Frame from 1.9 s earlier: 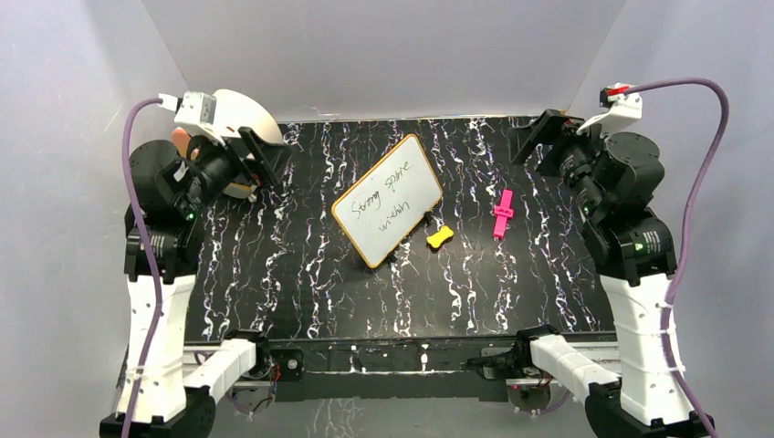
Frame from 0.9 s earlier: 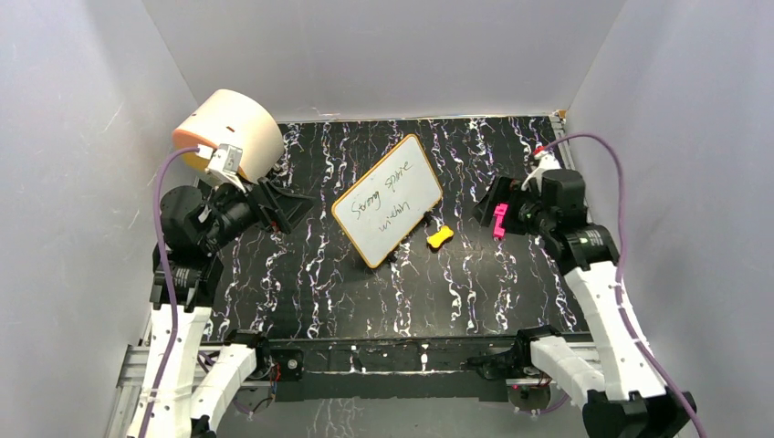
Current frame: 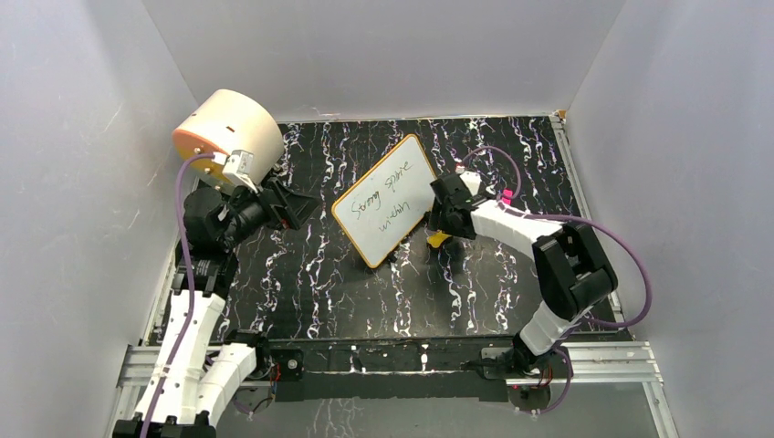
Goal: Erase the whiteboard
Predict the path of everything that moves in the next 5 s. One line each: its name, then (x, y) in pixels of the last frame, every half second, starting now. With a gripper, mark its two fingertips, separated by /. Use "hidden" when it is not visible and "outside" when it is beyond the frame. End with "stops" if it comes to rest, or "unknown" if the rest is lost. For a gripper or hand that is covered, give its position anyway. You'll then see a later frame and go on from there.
yellow bone-shaped eraser: (440, 237) (439, 236) (435, 238) (436, 242) (437, 244) (439, 243) (436, 227) (435, 223) (431, 217) (406, 204) (381, 200)
robot's left gripper: (296, 194)/(320, 198) (293, 190)/(317, 193) (293, 190)/(318, 193) (314, 227)/(331, 229) (331, 228)/(344, 227) (334, 223)/(347, 223) (342, 225)/(348, 225) (351, 221)/(351, 221) (347, 216)/(348, 216) stops
robot's right gripper: (437, 228)/(457, 233) (438, 231)/(454, 235) (433, 232)/(443, 234) (428, 242)/(445, 241) (430, 247)/(445, 247) (433, 246)/(441, 246) (430, 222)/(438, 222) (431, 222)/(438, 221) (426, 214)/(433, 214) (401, 190)/(407, 188) (366, 212)/(371, 207)

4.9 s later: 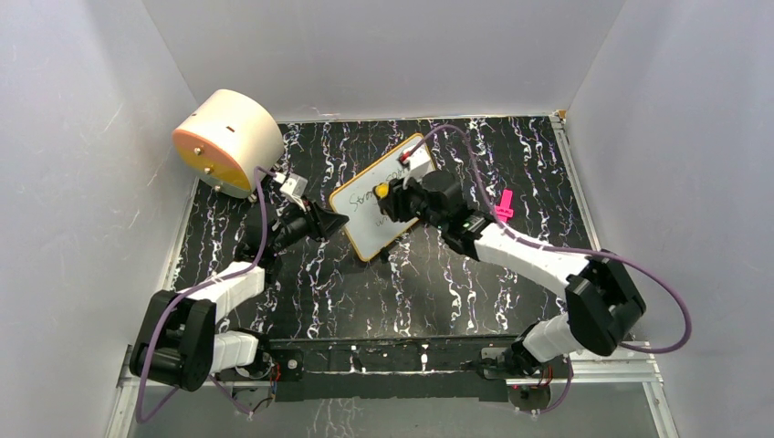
yellow bone-shaped eraser: (386, 197) (369, 209) (360, 211) (355, 203) (358, 211) (359, 210) (351, 189) (353, 188) (360, 186) stops
robot's right gripper: (380, 201)/(386, 197) (359, 217)/(364, 212) (354, 212)/(359, 206) (346, 199)/(351, 194) (355, 217)/(359, 211) (351, 212)/(356, 206) (345, 190)/(350, 185) (347, 188)/(352, 183) (351, 191)/(356, 186) (360, 184)/(365, 180) (353, 198)/(359, 193)

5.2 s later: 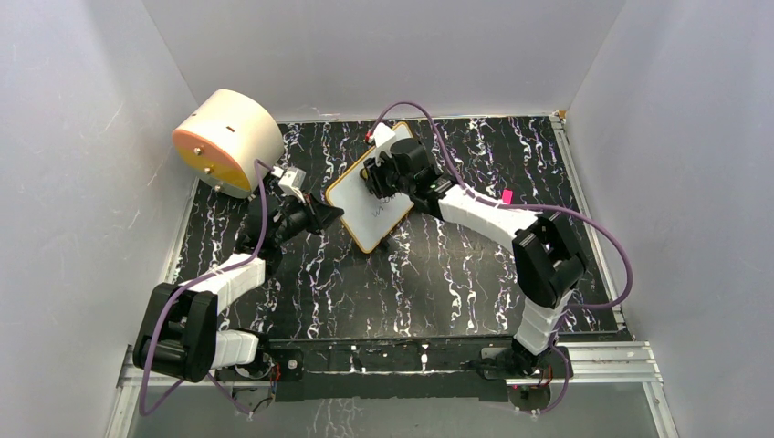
yellow bone-shaped eraser: (369, 180) (357, 193) (370, 196) (365, 182) (369, 196) (365, 184) (370, 182) (373, 183) (373, 185) (373, 178) (387, 169)
robot's right gripper: (366, 182)/(372, 178) (353, 198)/(358, 193) (369, 199)/(374, 194) (359, 182)/(365, 178) (367, 202)/(372, 197) (360, 185)/(365, 180) (371, 192)/(375, 187) (356, 205)/(361, 200) (370, 191)/(376, 186) (372, 177)/(378, 174) (389, 169)/(395, 166)

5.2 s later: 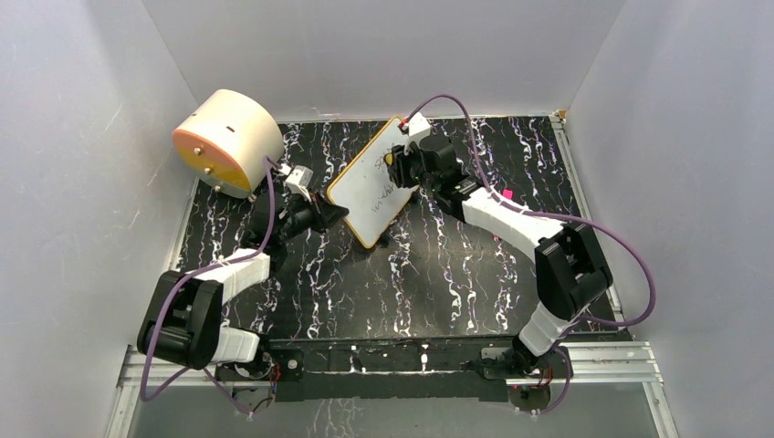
yellow bone-shaped eraser: (392, 166) (407, 164) (399, 173) (387, 180) (395, 168) (380, 172) (375, 185) (384, 179) (398, 161) (402, 151) (408, 142)
robot's right gripper: (390, 168)/(396, 165) (408, 163)/(415, 160) (400, 168)/(405, 165) (382, 184)/(387, 180) (400, 163)/(405, 160) (370, 175)/(375, 170) (395, 160)/(400, 157) (373, 191)/(378, 187) (374, 195)/(378, 191) (400, 157)/(405, 154) (400, 145)/(405, 143)

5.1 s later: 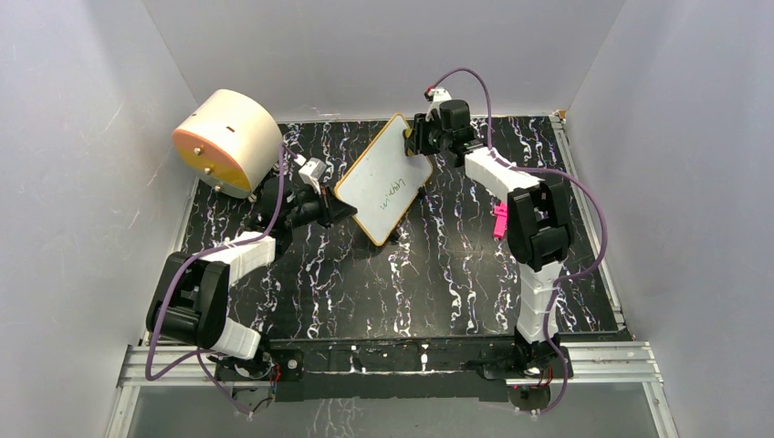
yellow bone-shaped eraser: (409, 140) (402, 139) (393, 142) (392, 147) (380, 153) (364, 192) (369, 200) (378, 202) (386, 213) (380, 193) (385, 189)
robot's right gripper: (405, 143)/(411, 142) (397, 132)/(402, 131) (387, 154)/(392, 152) (395, 139)/(400, 137) (370, 161)/(376, 158) (357, 203)/(361, 199) (365, 207)/(370, 203) (378, 198)/(383, 195) (384, 217)/(389, 214) (373, 186)/(378, 182) (390, 200)/(395, 197)

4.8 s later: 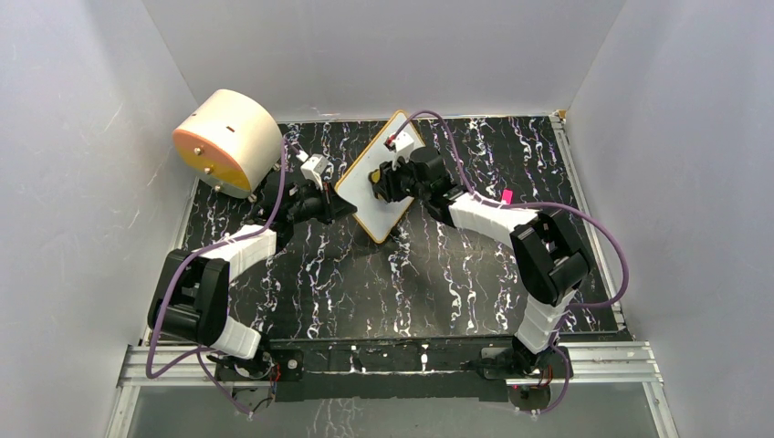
yellow bone-shaped eraser: (377, 183) (394, 196) (375, 207) (393, 201) (393, 192) (391, 195) (393, 204) (405, 187) (405, 168) (405, 175) (407, 177)
robot's right gripper: (374, 187)/(379, 184) (391, 200)/(395, 197) (370, 212)/(374, 208) (392, 205)/(397, 202) (390, 194)/(395, 191) (386, 200)/(391, 197) (400, 191)/(404, 190) (388, 212)/(392, 209) (410, 171)/(415, 170) (396, 172)/(402, 169) (402, 182)/(407, 181)

